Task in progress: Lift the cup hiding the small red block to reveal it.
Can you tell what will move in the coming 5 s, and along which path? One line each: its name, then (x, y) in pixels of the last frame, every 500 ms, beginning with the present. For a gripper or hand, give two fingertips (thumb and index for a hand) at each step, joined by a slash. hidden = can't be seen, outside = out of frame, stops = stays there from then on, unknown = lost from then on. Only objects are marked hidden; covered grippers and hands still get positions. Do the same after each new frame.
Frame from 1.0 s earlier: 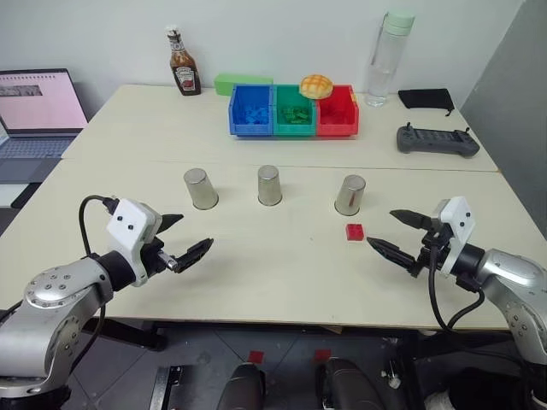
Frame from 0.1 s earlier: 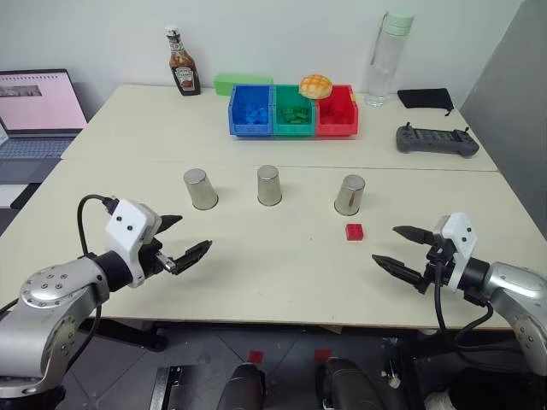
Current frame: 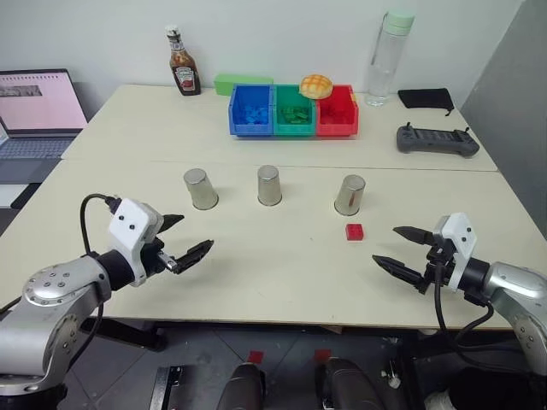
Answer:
upside-down steel cup: (350, 195) (350, 195) (350, 195) (349, 188) (336, 189) (309, 190) (283, 191) (267, 191) (266, 191) (262, 191) (265, 186)
upside-down steel cup: (269, 185) (269, 185) (269, 185) (272, 189) (281, 193) (309, 195) (336, 196) hidden (352, 197) stops
left gripper: (185, 216)/(215, 240) (182, 232)/(211, 256) (180, 236)/(209, 259) (181, 233)/(210, 256) (184, 229)/(213, 253) (188, 226)/(216, 250) (192, 223)/(220, 247) (183, 221)/(211, 245) stops
right gripper: (392, 228)/(372, 255) (394, 224)/(373, 250) (394, 220)/(372, 245) (392, 219)/(370, 245) (386, 218)/(364, 243) (360, 209)/(339, 235) (334, 200)/(313, 226) (298, 182)/(276, 204) (264, 167)/(245, 185) (261, 171)/(246, 188) (263, 172)/(250, 187)
hand on the right: outside outside (358, 202)/(334, 195) (362, 192)/(333, 187) (353, 194)/(327, 185) outside outside outside outside outside outside

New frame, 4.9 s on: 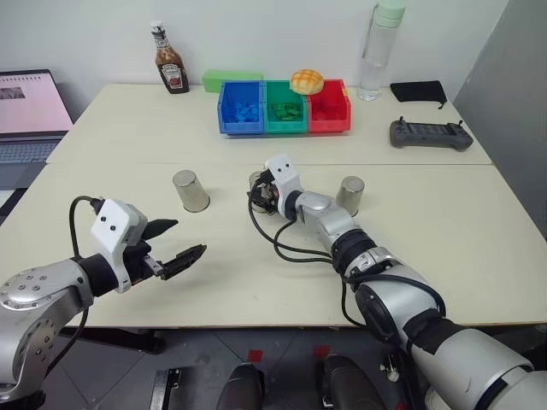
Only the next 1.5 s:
upside-down steel cup: (262, 191) (277, 164) (294, 181) (297, 186)
left gripper: (179, 221)/(207, 245) (186, 215)/(213, 239) (197, 210)/(224, 235) (199, 211)/(225, 235)
right gripper: (260, 177)/(247, 193) (276, 150)/(262, 165) (295, 166)/(281, 180) (303, 144)/(278, 159)

